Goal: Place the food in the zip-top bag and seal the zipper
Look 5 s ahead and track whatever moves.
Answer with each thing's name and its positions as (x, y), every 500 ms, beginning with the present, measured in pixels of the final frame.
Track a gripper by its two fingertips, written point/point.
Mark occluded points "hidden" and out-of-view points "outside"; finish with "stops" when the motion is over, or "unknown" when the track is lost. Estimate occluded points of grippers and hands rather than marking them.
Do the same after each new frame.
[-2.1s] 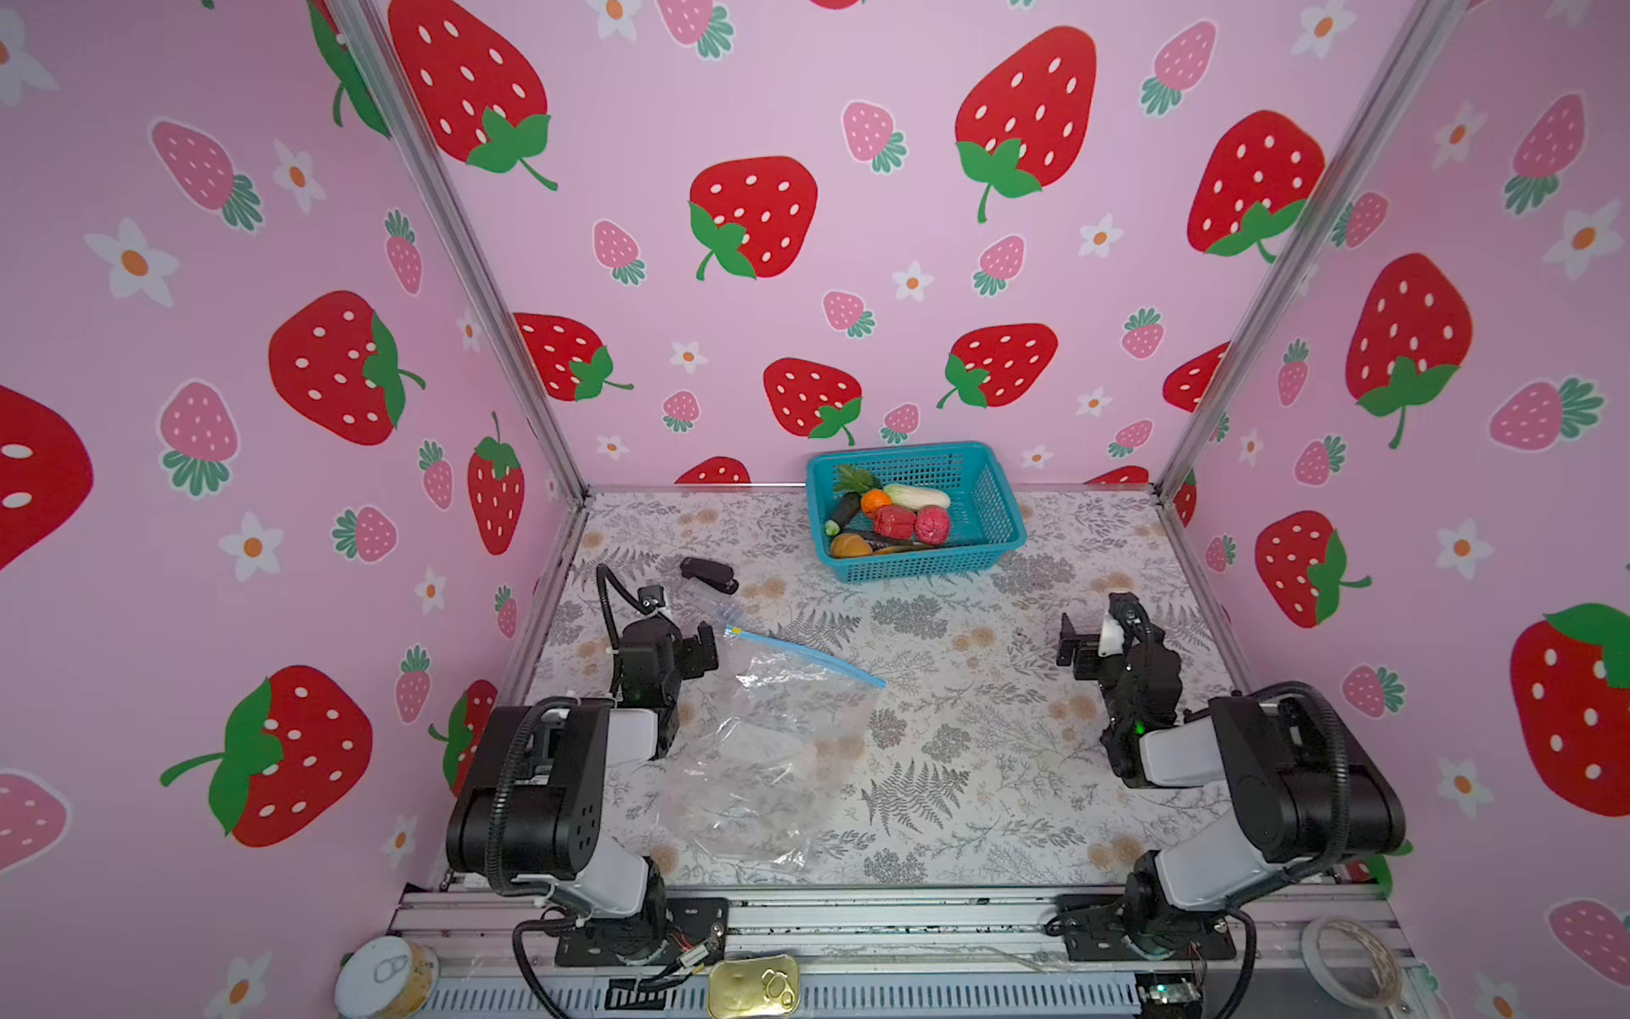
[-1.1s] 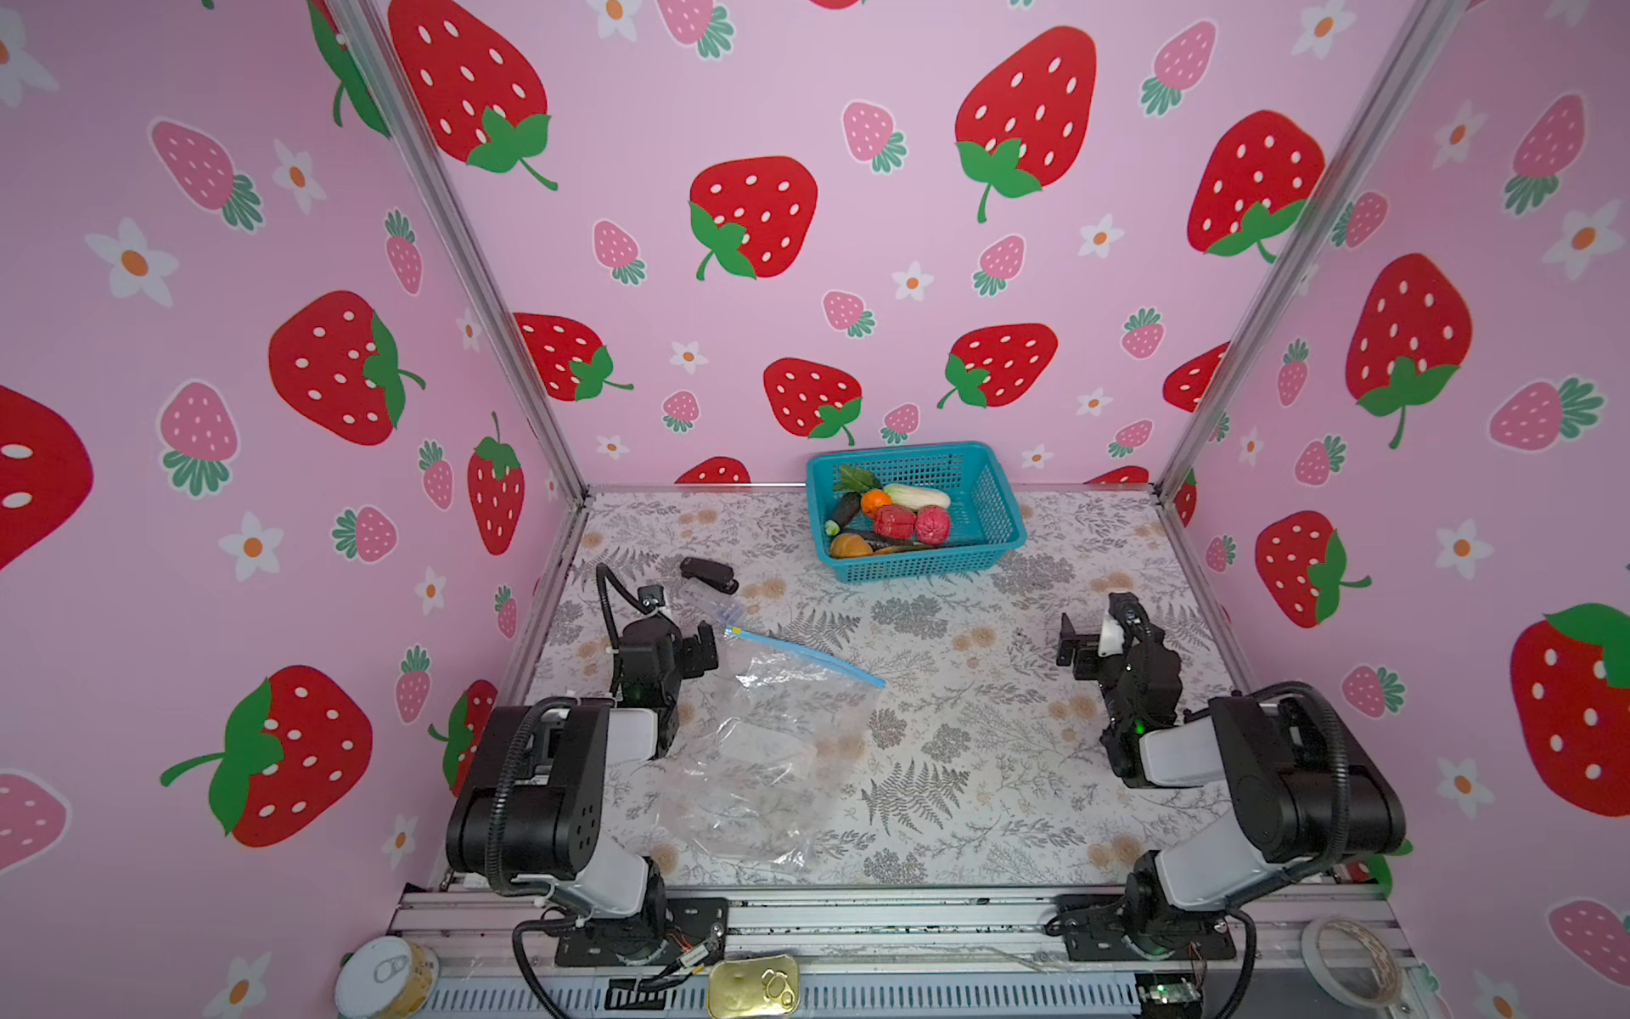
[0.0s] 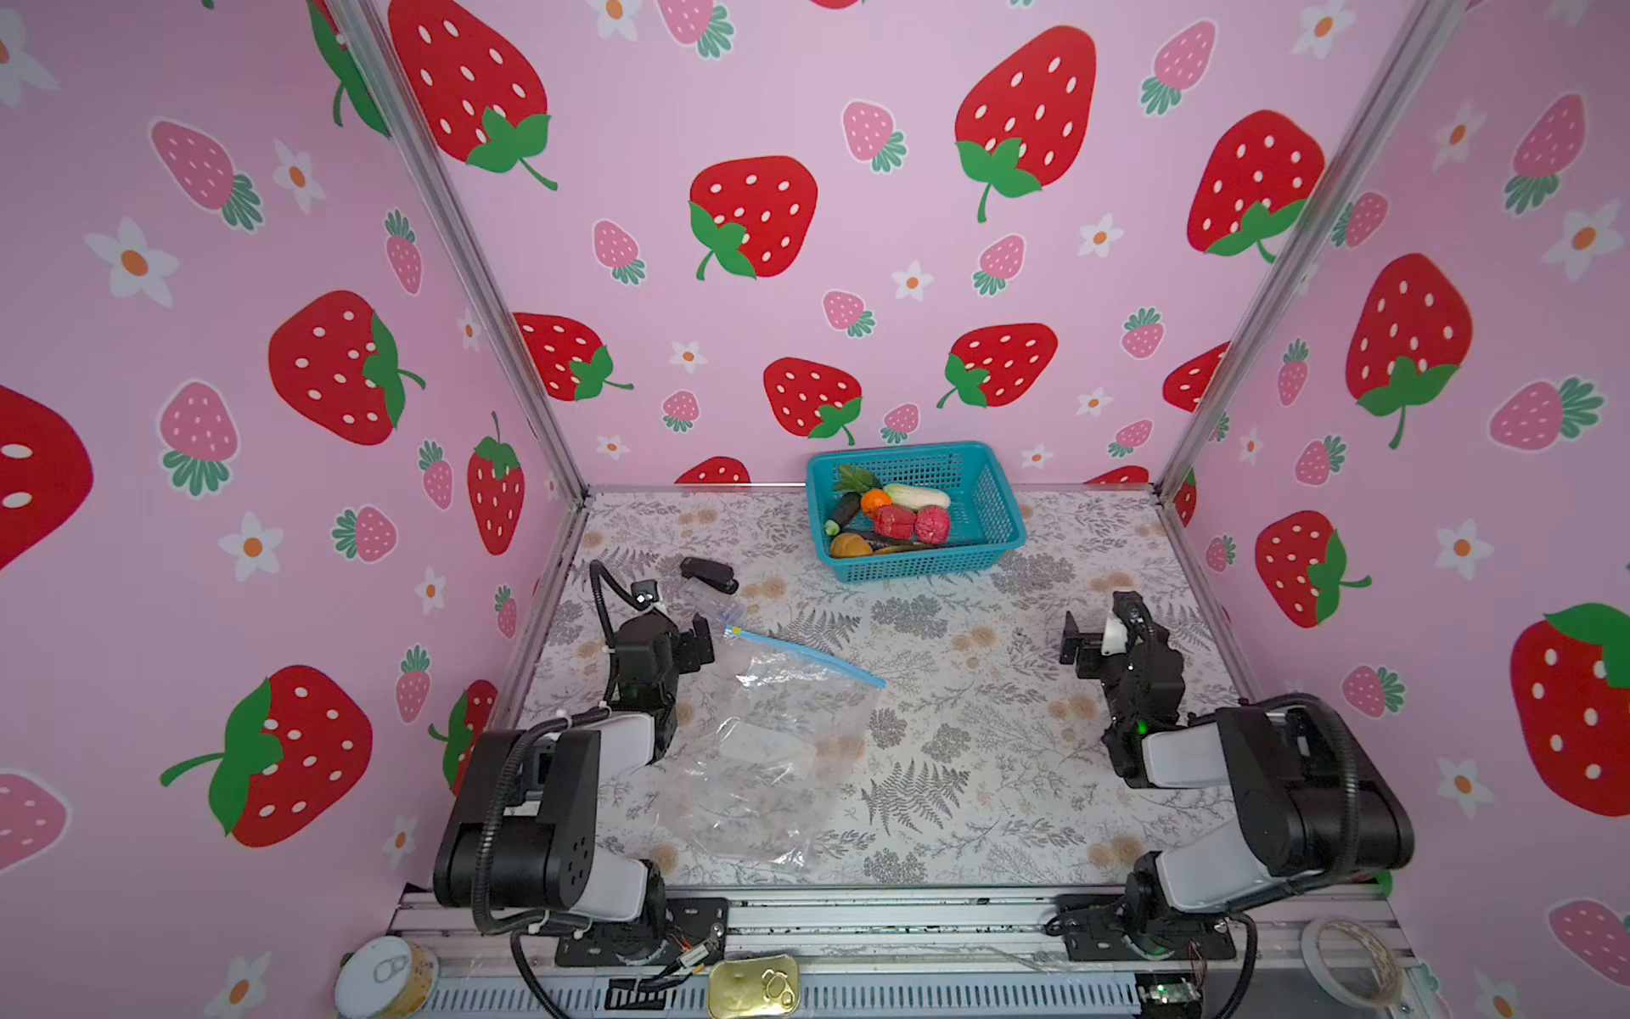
teal plastic basket: (914, 509) (914, 509) (914, 509) (914, 509) (914, 509) (937, 520) (948, 539) stops
red toy fruit: (894, 522) (894, 522) (894, 522) (895, 522) (899, 520) (922, 532) (929, 547) stops
pinkish-red toy apple: (932, 525) (932, 525) (932, 525) (933, 524) (935, 522) (960, 538) (967, 555) stops
small toy orange: (874, 502) (874, 502) (874, 502) (874, 502) (876, 502) (904, 512) (909, 527) stops
white toy radish with green leaves: (902, 492) (902, 492) (902, 492) (902, 492) (904, 492) (932, 502) (940, 519) stops
brown toy potato: (851, 545) (851, 545) (851, 545) (851, 546) (853, 548) (874, 560) (879, 575) stops
robot's left gripper: (638, 628)/(698, 619) (633, 548)/(694, 529) (746, 520)/(794, 499) (787, 520)/(825, 496) (830, 520)/(866, 497) (855, 540)/(893, 520) (862, 559)/(905, 539) (844, 552)/(891, 535) (831, 566)/(882, 550) (810, 630)/(863, 611) (788, 719)/(843, 699)
robot's right gripper: (1072, 615)/(1135, 616) (1062, 529)/(1115, 541) (1009, 506)/(1050, 521) (993, 507)/(1022, 517) (988, 509)/(1011, 517) (1010, 530)/(1035, 538) (1018, 554)/(1047, 564) (1026, 546)/(1060, 557) (1025, 583)/(1060, 593) (989, 623)/(1024, 621) (915, 677)/(946, 663)

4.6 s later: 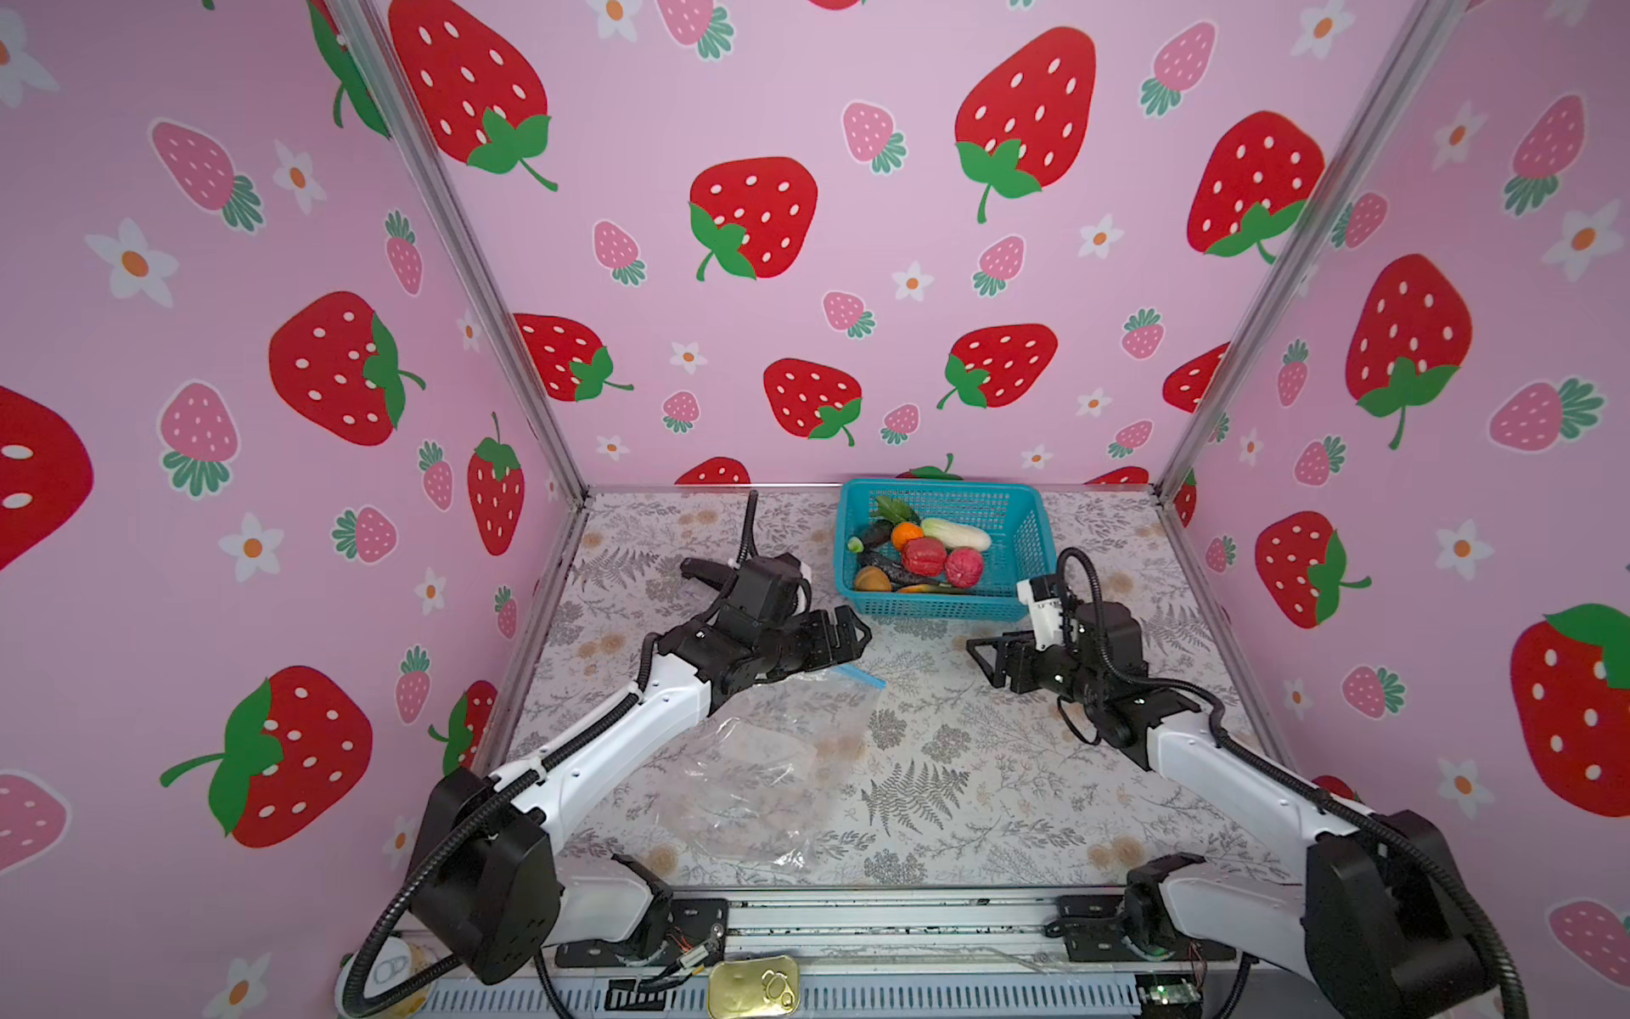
clear zip-top bag with blue zipper: (762, 744) (762, 744) (762, 744) (752, 744) (730, 742) (723, 741) (722, 741) (724, 740) (714, 736) stops
robot's left gripper: (814, 649)/(869, 632) (775, 735)/(830, 713) (731, 760)/(784, 727) (717, 765)/(769, 730) (710, 741)/(763, 708) (710, 723)/(764, 691) (752, 745)/(811, 727) (786, 799)/(848, 796) (731, 814)/(792, 792) (720, 766)/(776, 735) (727, 739)/(780, 708)
robot's right gripper: (971, 642)/(1004, 637) (902, 677)/(932, 663) (857, 675)/(884, 657) (842, 713)/(866, 693) (840, 749)/(860, 728) (832, 768)/(853, 746) (847, 744)/(870, 722) (874, 722)/(900, 705) (871, 728)/(896, 711) (843, 702)/(865, 689) (827, 722)/(835, 714)

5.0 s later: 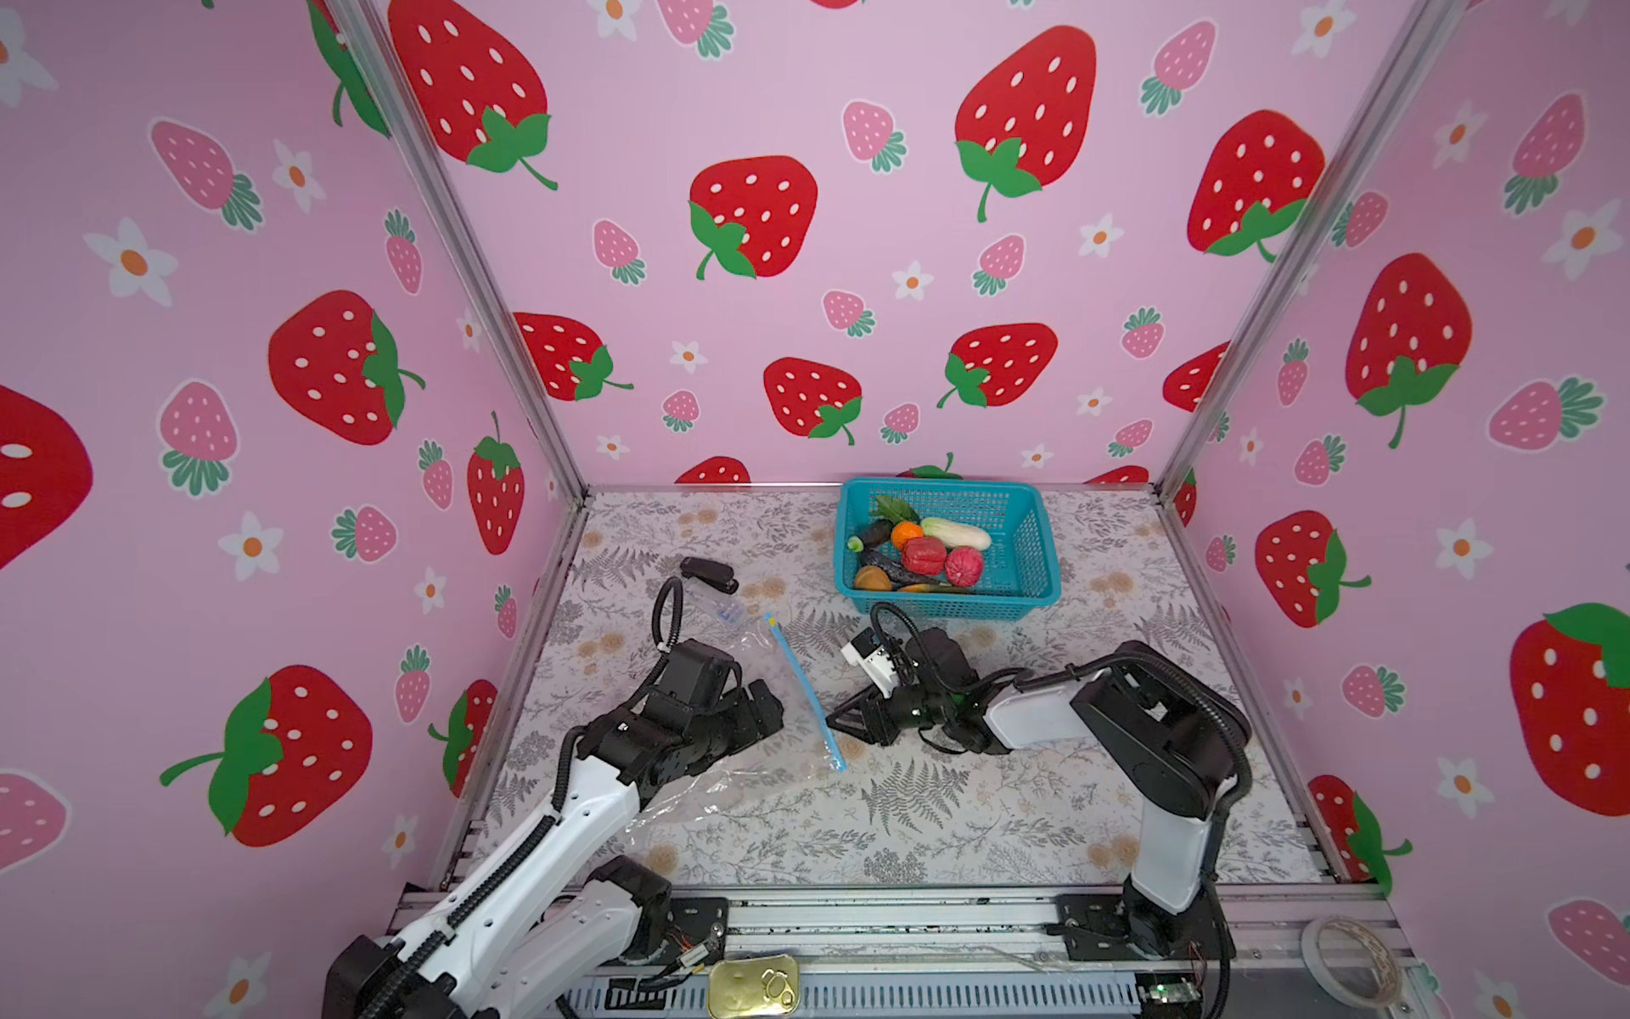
robot's left gripper: (727, 739)/(780, 708) (731, 745)/(782, 714) (730, 760)/(781, 728) (725, 767)/(776, 734) (726, 770)/(776, 737) (726, 772)/(776, 739) (735, 735)/(783, 703) (750, 713)/(800, 691) (759, 701)/(807, 688) (766, 693)/(808, 694) (775, 687)/(799, 688)
robot's right gripper: (827, 722)/(835, 714) (814, 726)/(818, 720) (813, 734)/(820, 726) (808, 731)/(813, 724) (800, 744)/(804, 739) (802, 741)/(802, 741) (802, 734)/(803, 733) (804, 725)/(805, 725) stops

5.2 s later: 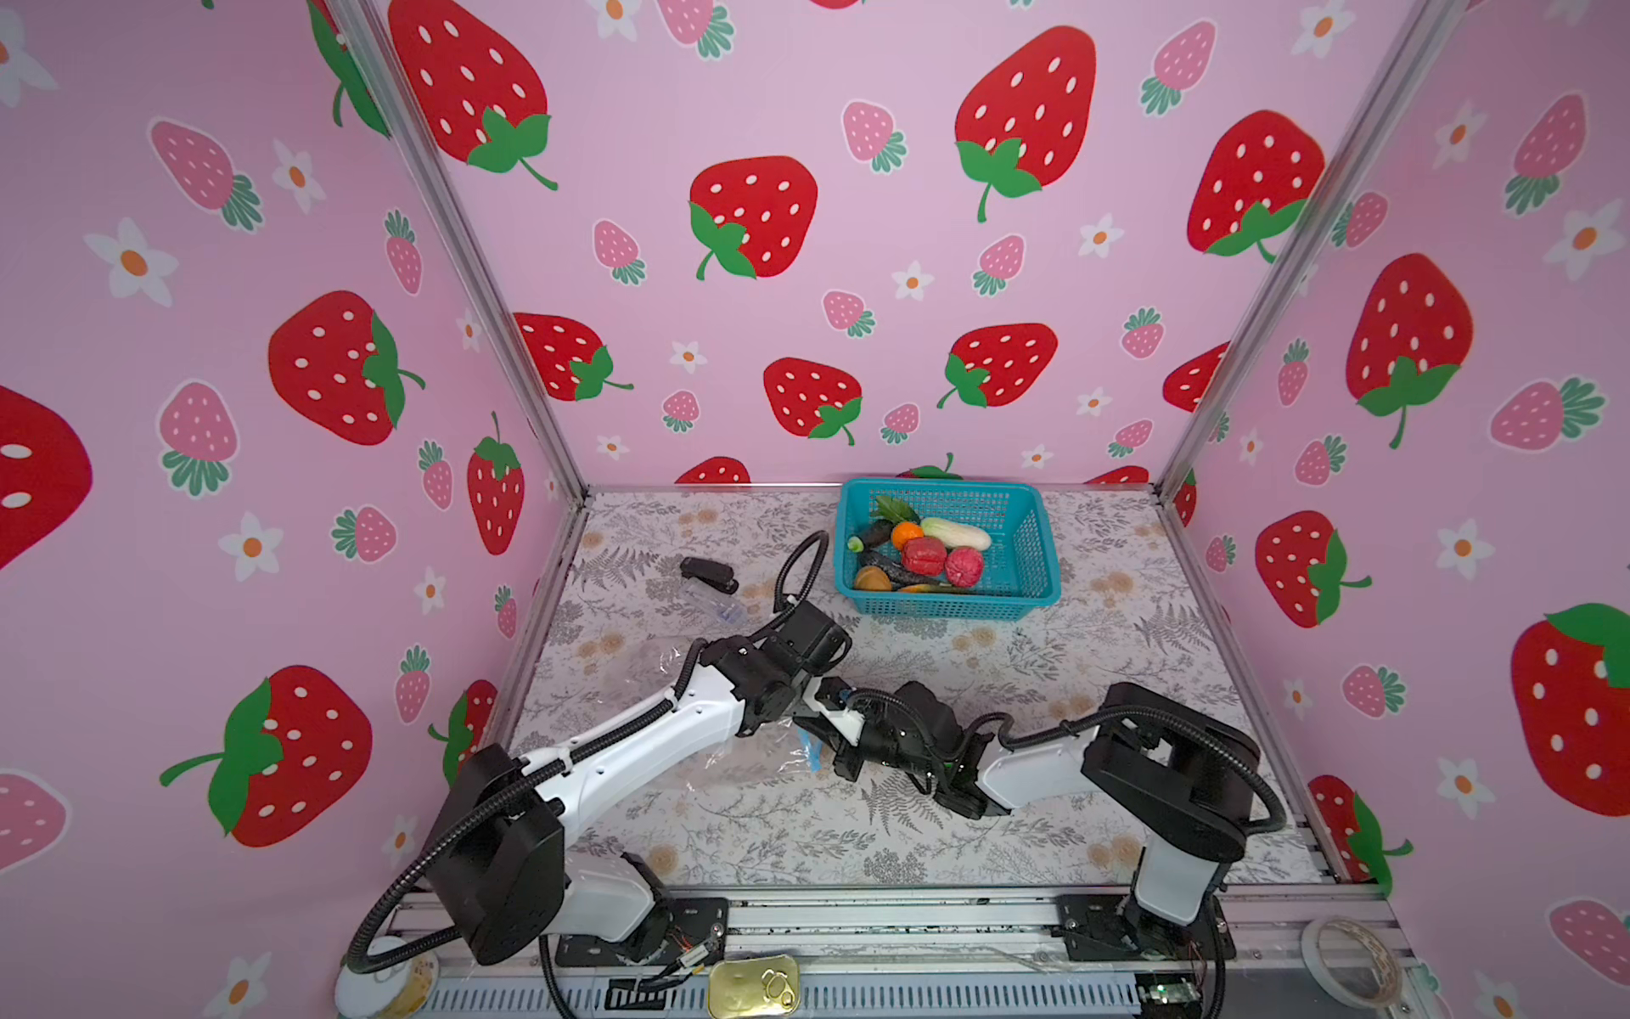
small toy orange: (907, 535) (907, 535) (907, 535) (907, 535) (907, 535) (907, 535) (907, 535) (906, 536) (900, 548) (896, 559) (894, 568)
brown toy potato: (871, 581) (871, 581) (871, 581) (871, 581) (871, 581) (871, 581) (871, 581) (871, 582) (873, 599) (874, 613) (876, 624)
robot's right gripper: (795, 720)/(795, 719) (793, 718)/(794, 718) (793, 718)/(794, 718) (811, 731)/(821, 712) (858, 693)/(873, 676) (894, 610)/(915, 599) (908, 542)/(929, 537) (917, 572)/(938, 567) (921, 599)/(941, 592) (923, 611)/(944, 604) (924, 619)/(944, 612)

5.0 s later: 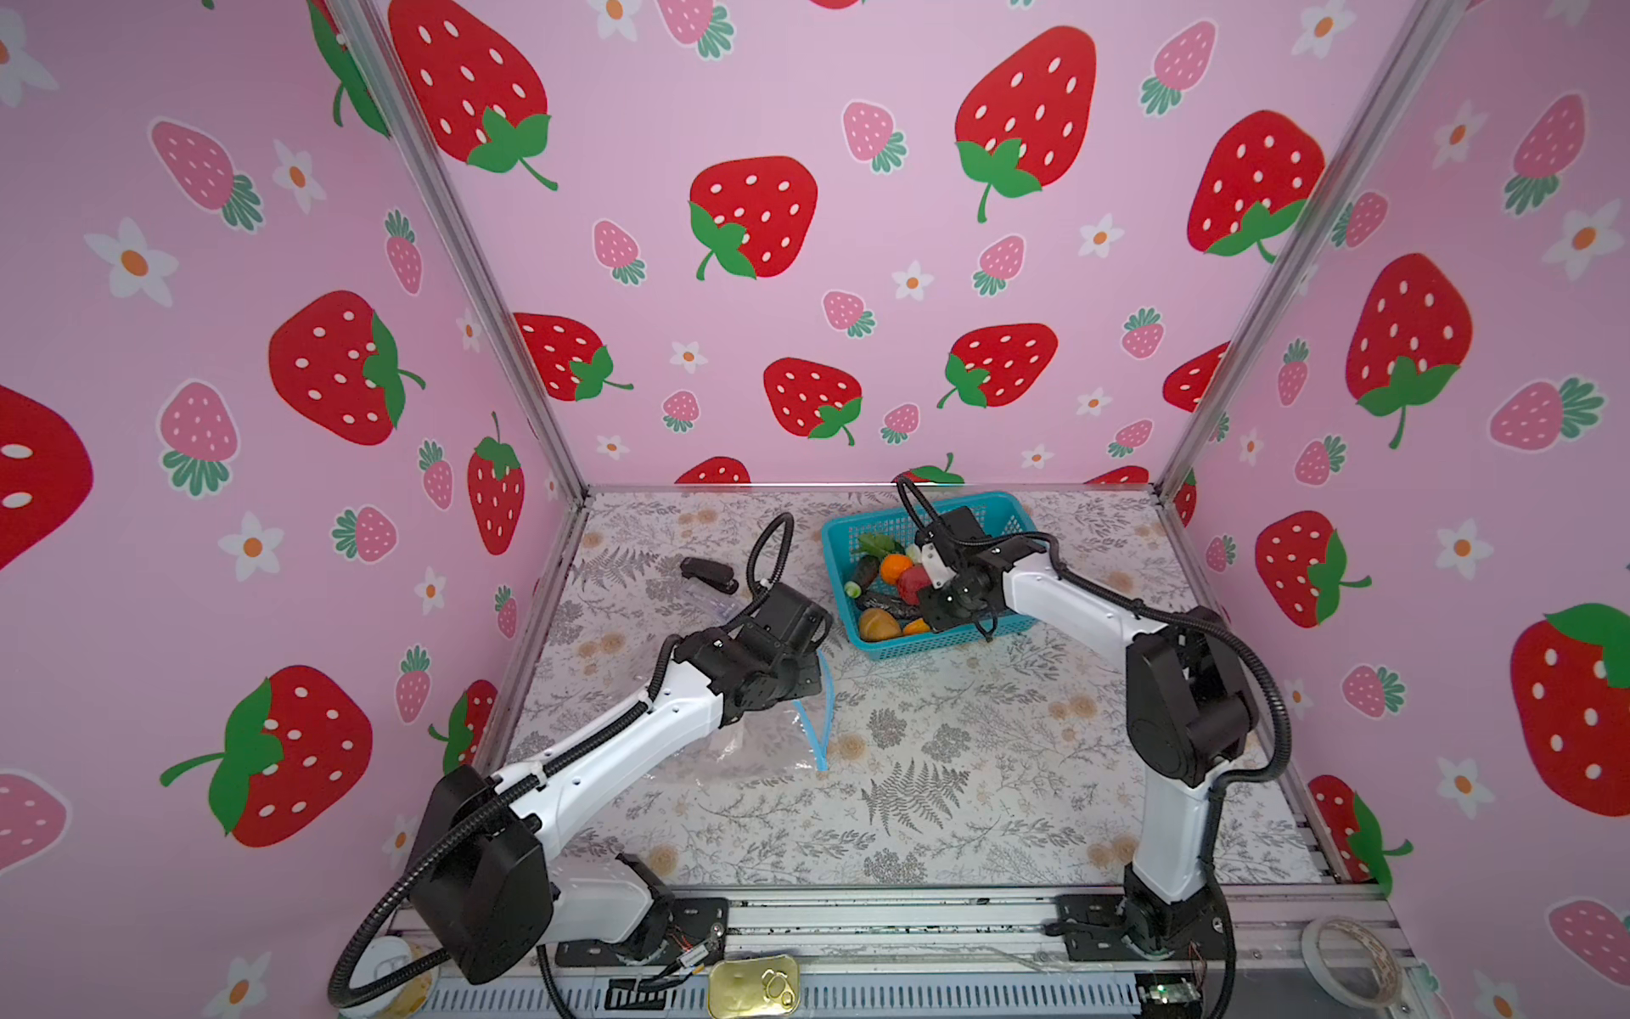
teal plastic basket: (935, 573) (935, 573) (942, 577) (954, 590) (960, 599) stops
red toy fruit: (917, 583) (917, 583) (922, 587) (930, 600) (934, 609) (935, 611) (934, 611) (933, 610) (932, 609) (932, 609) (934, 595)
pinkish-red toy apple: hidden hidden (965, 591) (971, 604) (975, 616) stops
robot's right gripper: (923, 618)/(944, 611) (924, 619)/(944, 612) (968, 607)/(990, 602) (978, 630)/(1001, 625) (971, 642)/(995, 636) (927, 607)/(967, 593) (913, 611)/(961, 600) (908, 614)/(955, 604) (909, 615)/(947, 607) (910, 614)/(946, 605) (915, 606)/(948, 590)

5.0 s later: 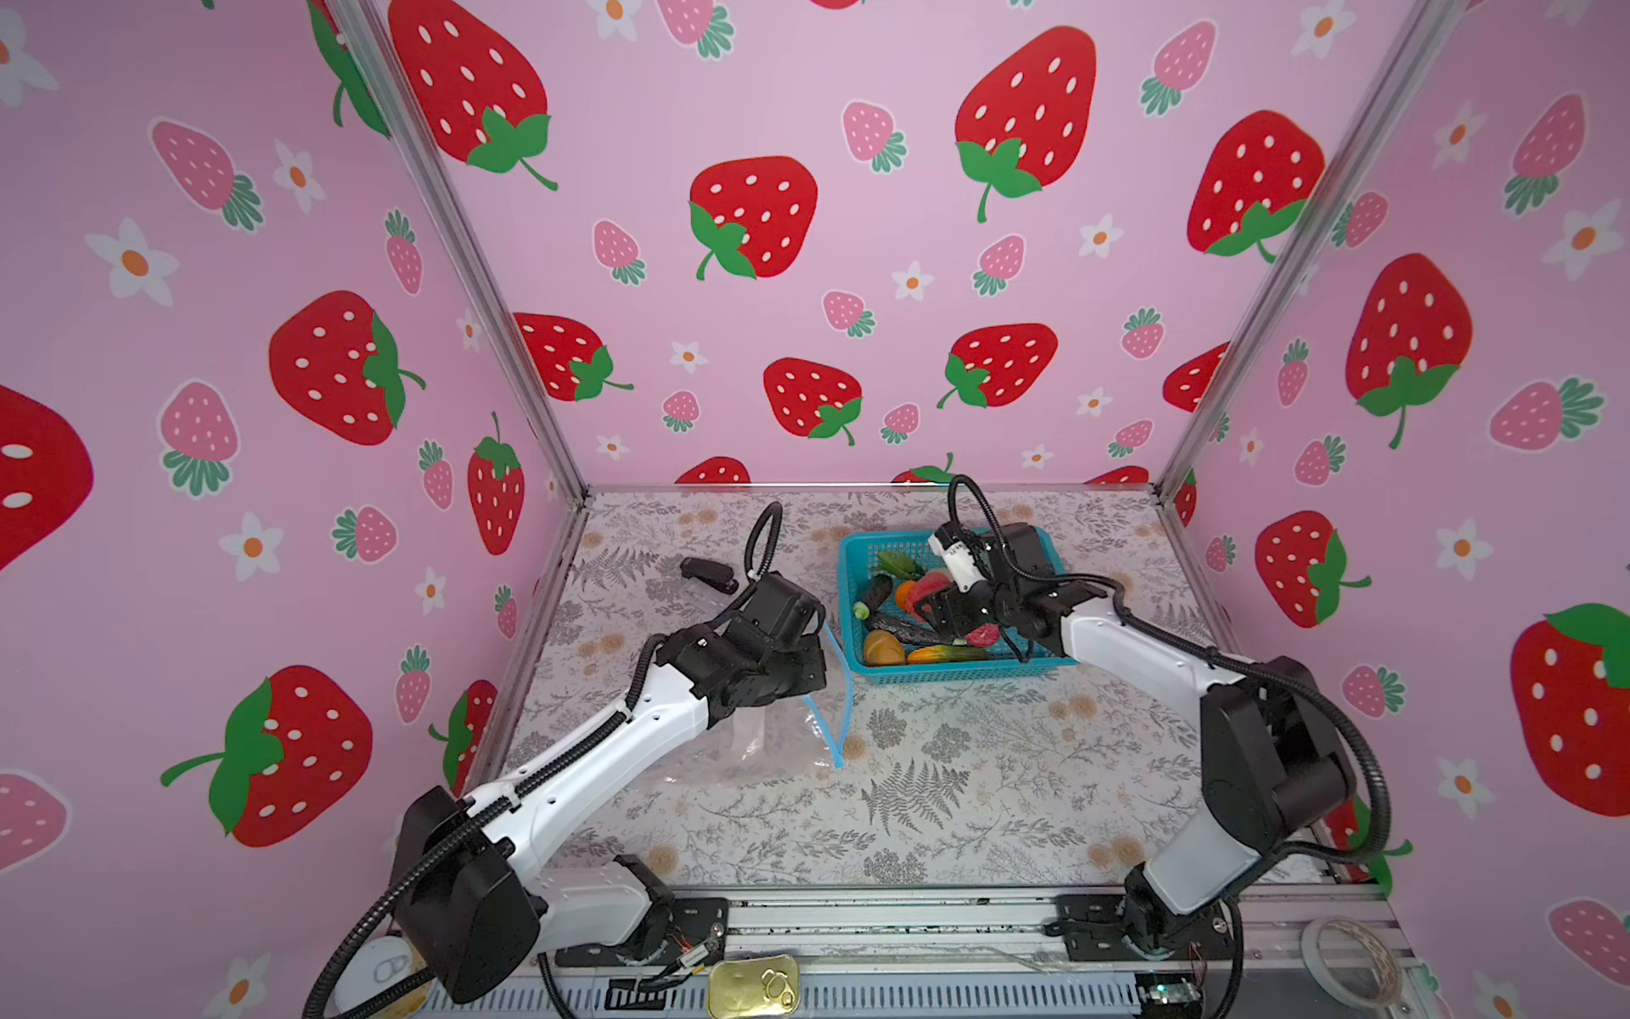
red toy fruit: (935, 594) (893, 626) (864, 658) (853, 672) (831, 676) (768, 707) (731, 726) stops
robot's right gripper: (915, 607)/(948, 590) (882, 641)/(904, 608) (859, 683)/(874, 642) (850, 697)/(863, 656) (837, 701)/(852, 651) (837, 702)/(854, 648) (858, 647)/(890, 603) (936, 614)/(982, 603) (955, 624)/(1005, 618) stops

